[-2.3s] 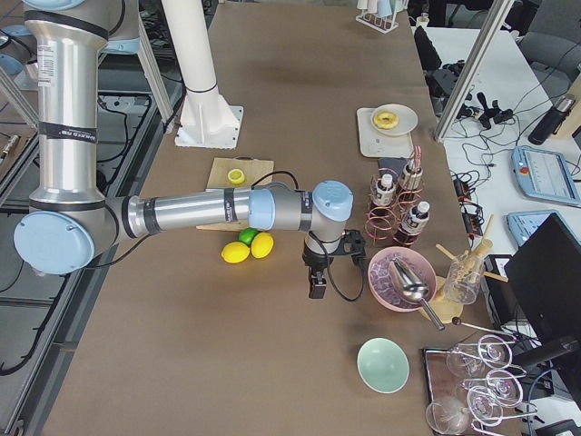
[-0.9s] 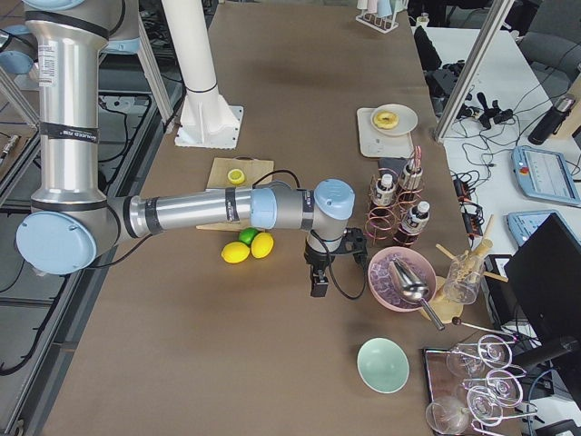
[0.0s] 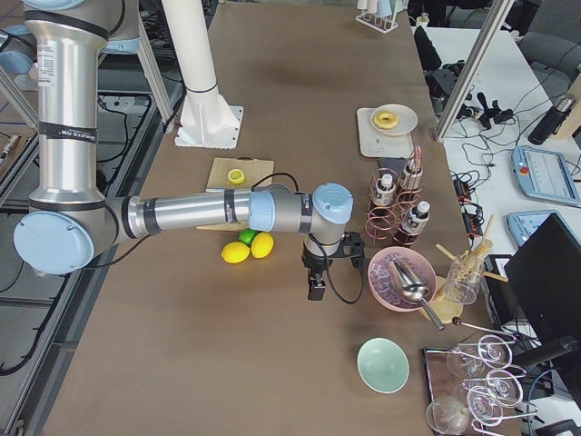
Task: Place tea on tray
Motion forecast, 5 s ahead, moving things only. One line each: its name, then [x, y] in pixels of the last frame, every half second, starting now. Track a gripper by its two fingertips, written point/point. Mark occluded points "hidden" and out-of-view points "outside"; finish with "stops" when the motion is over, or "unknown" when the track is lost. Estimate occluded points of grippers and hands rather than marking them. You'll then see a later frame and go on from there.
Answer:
robot's right gripper: [308, 268]/[311, 297] [311, 265]/[315, 294] [323, 258]/[332, 286] [344, 233]/[356, 258] [364, 181]/[368, 205] [372, 163]/[372, 184] [378, 169]/[379, 185] [383, 172]/[384, 187] [385, 171]/[386, 185] [386, 174]/[387, 186] [387, 176]/[388, 183]

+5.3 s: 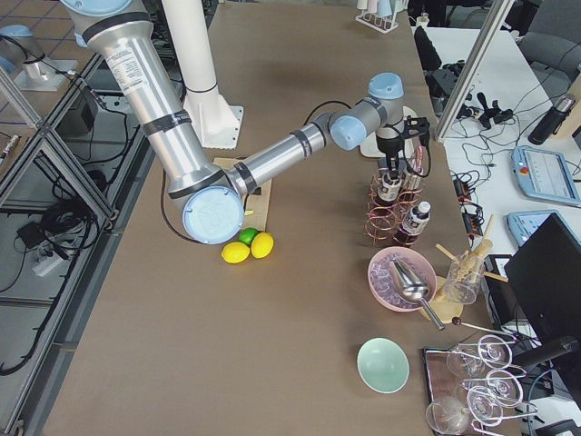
dark tea bottle with white cap: [387, 193] [380, 170] [374, 146] [364, 127] [346, 116] [331, 109] stops
robot's left gripper: outside outside outside outside outside outside outside outside outside outside/[344, 3] [354, 30]/[349, 36]
robot's right gripper: [393, 171]/[394, 179] [394, 154]/[395, 162] [387, 125]/[388, 133] [372, 92]/[372, 99] [348, 81]/[347, 87] [337, 85]/[336, 90] [334, 89]/[333, 94] [332, 89]/[331, 94] [333, 85]/[331, 94] [346, 86]/[343, 101] [362, 121]/[364, 139]

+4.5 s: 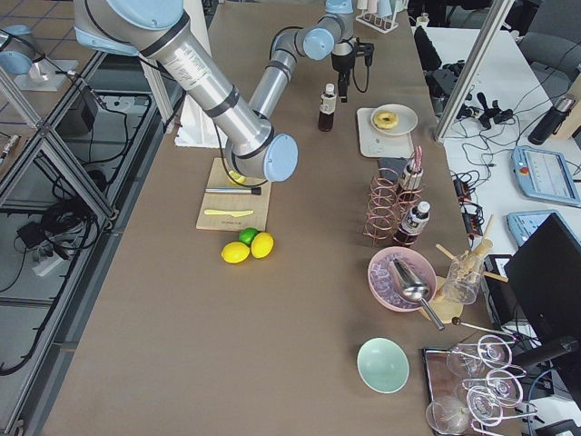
dark tea bottle with white cap: [327, 110] [327, 110] [327, 110] [327, 110] [327, 110] [327, 110] [327, 110] [327, 110] [327, 110] [326, 110] [341, 110]
robot's left gripper: outside/[344, 5] [354, 34]/[348, 40] [339, 64]/[333, 70] [330, 77]/[325, 86] [333, 79]/[329, 90] [330, 85]/[326, 95] [328, 87]/[324, 96] [330, 86]/[327, 94] [333, 84]/[330, 93] [332, 88]/[331, 92] [339, 80]/[338, 84]
robot's right gripper: [347, 88]/[345, 104] [364, 124]/[366, 142] [366, 172]/[373, 193] [356, 202]/[365, 227] [352, 215]/[358, 242] stops

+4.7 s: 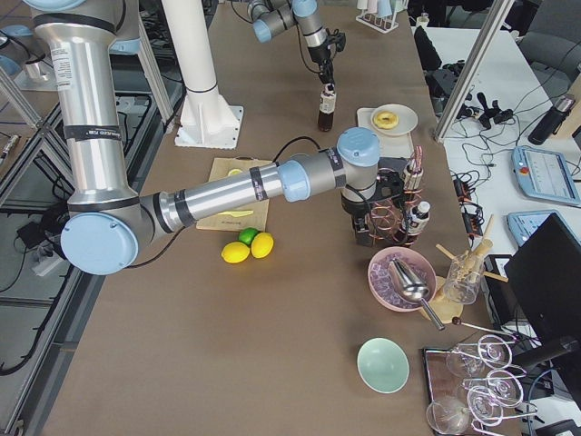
dark tea bottle with white cap: [326, 110] [350, 110] [374, 110] [391, 112] [391, 120] [392, 128] stops
robot's left gripper: [332, 87]/[331, 91] [347, 75]/[346, 79] [383, 79]/[383, 84] [408, 92]/[409, 97] [405, 102]/[406, 107] [400, 108]/[400, 113] [399, 107]/[399, 114] [402, 97]/[402, 110] [397, 76]/[397, 89] [382, 39]/[378, 51] [364, 6]/[357, 18]
robot's right gripper: [354, 213]/[360, 241] [355, 213]/[361, 241] [354, 214]/[359, 243] [354, 215]/[359, 244] [353, 216]/[359, 244] [353, 216]/[358, 245] [353, 217]/[358, 245] [353, 216]/[358, 245] [352, 219]/[357, 248] [337, 248]/[340, 278] [316, 285]/[318, 316]

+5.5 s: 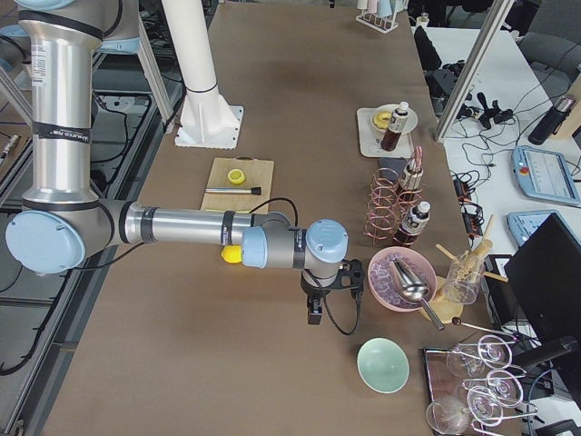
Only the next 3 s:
robot's left gripper: [339, 0]/[333, 9] [332, 2]/[327, 10] outside/[323, 1] outside stops

